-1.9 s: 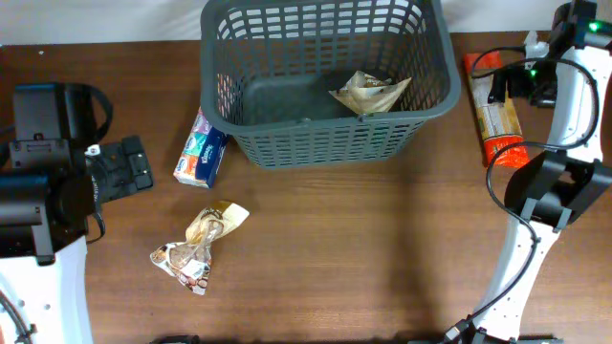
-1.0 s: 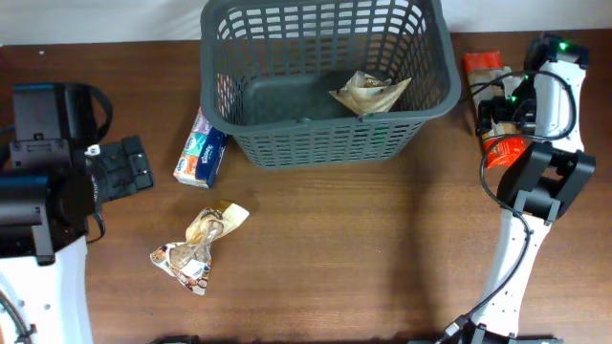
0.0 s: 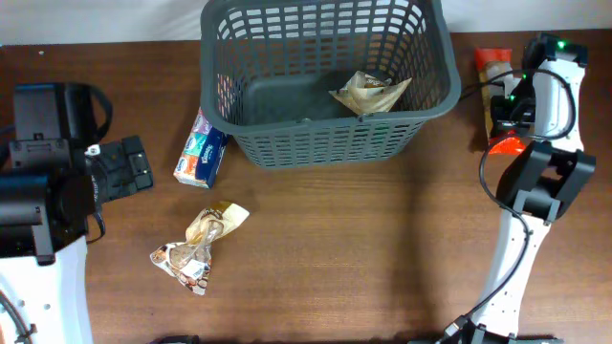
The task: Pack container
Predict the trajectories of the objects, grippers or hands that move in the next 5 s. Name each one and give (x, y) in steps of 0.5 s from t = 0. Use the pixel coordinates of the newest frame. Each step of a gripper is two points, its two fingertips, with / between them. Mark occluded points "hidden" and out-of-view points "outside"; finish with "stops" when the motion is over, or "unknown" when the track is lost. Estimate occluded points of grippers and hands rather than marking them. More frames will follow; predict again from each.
orange spaghetti packet: (500, 100) (531, 36) (460, 14) (320, 21) (297, 59) (302, 71) (307, 89) (308, 104) stops
robot's left gripper: (65, 184)/(136, 164) (64, 177)/(134, 156) (64, 179)/(135, 158) (65, 185)/(136, 165) (65, 185)/(136, 165) (65, 185)/(136, 165) (65, 185)/(136, 165) (65, 185)/(136, 165) (77, 187)/(146, 167) (95, 186)/(162, 167) (99, 191)/(165, 173)
robot's right gripper: (499, 134)/(501, 135) (532, 62)/(535, 62) outside (342, 48)/(344, 46) (344, 82)/(345, 79) (359, 87)/(359, 85) (354, 100)/(360, 66) (340, 54)/(366, 11) outside (586, 35)/outside (551, 107)/(610, 119)

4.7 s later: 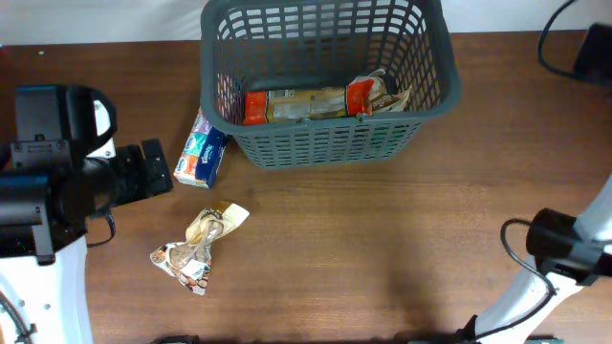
robot's left gripper: (97, 186)/(163, 167) (125, 198)/(186, 182) (148, 166)/(201, 164) (158, 145)/(206, 156) (148, 176)/(194, 183) (169, 217)/(212, 214) (138, 211)/(188, 209) (158, 203)/(200, 225) (175, 210)/(212, 234) (158, 212)/(203, 227) (174, 227)/(218, 236)
robot's right gripper: (582, 62)/outside (542, 121)/(600, 133) (539, 126)/(596, 138) stops

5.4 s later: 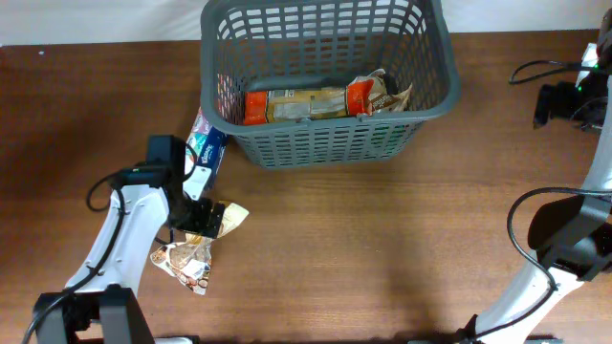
crumpled beige snack bag: (199, 246) (199, 246) (198, 245) (197, 245) (189, 203) (122, 99) (203, 42) (276, 62) (278, 74) (272, 82) (272, 82)
robot's left gripper: (174, 219)/(218, 228) (180, 227)/(223, 236) (184, 231)/(227, 239) (196, 238)/(214, 242) (199, 216)/(199, 216) (80, 102)/(80, 102) outside (286, 39)/(286, 39) (281, 53)/(298, 68) (181, 23)/(239, 53) (90, 92)/(160, 104)

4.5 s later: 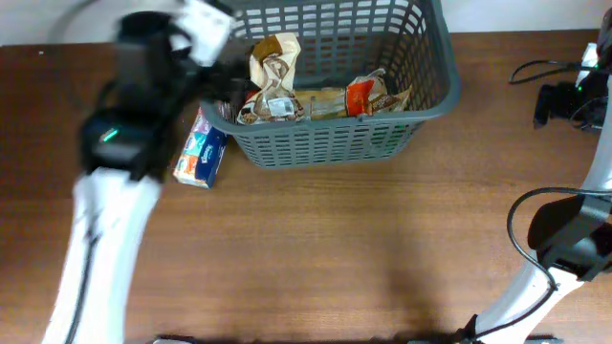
blue Kleenex tissue pack: (205, 143) (205, 143) (205, 143) (205, 143) (205, 143) (205, 143) (205, 143) (205, 143) (190, 130) (139, 106) (143, 54)
robot's left gripper: (181, 23)/(239, 53) (90, 92)/(160, 104) (98, 132)/(148, 124) (148, 141)/(186, 143) (164, 143)/(203, 151) (171, 135)/(210, 147) (186, 142)/(222, 155) (190, 152)/(225, 164) (205, 155)/(208, 156) (134, 149)/(138, 146) (132, 42)/(138, 42)

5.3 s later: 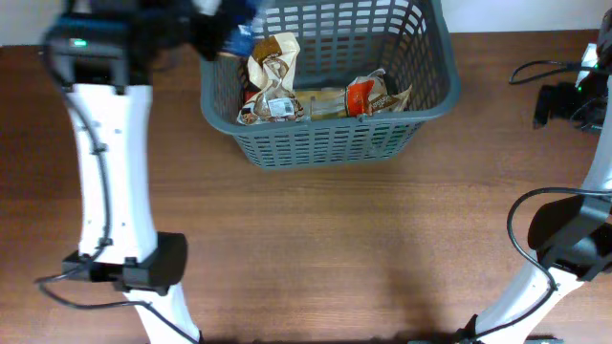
blue Kleenex tissue pack: (244, 13) (270, 27) (296, 40) (299, 56) (296, 72) (294, 85) stops
robot's left gripper: (243, 4)/(248, 10) (293, 32)/(296, 38) (265, 61)/(268, 67) (263, 73)/(265, 79) (260, 51)/(271, 94) (257, 38)/(273, 87) outside/(172, 53) outside/(72, 134) (45, 213)/(137, 211) (134, 283)/(208, 292) (144, 283)/(216, 295)

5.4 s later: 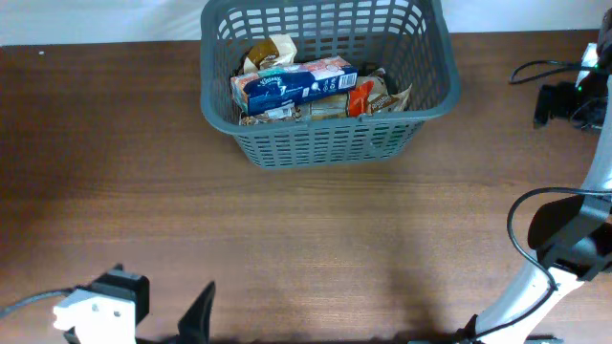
robot's left gripper: (135, 263)/(210, 279) (151, 170)/(214, 202) (214, 176)/(263, 227) (178, 174)/(238, 201) (154, 193)/(212, 197) (151, 203)/(207, 203) (160, 206)/(215, 210) (167, 212)/(220, 218) stops

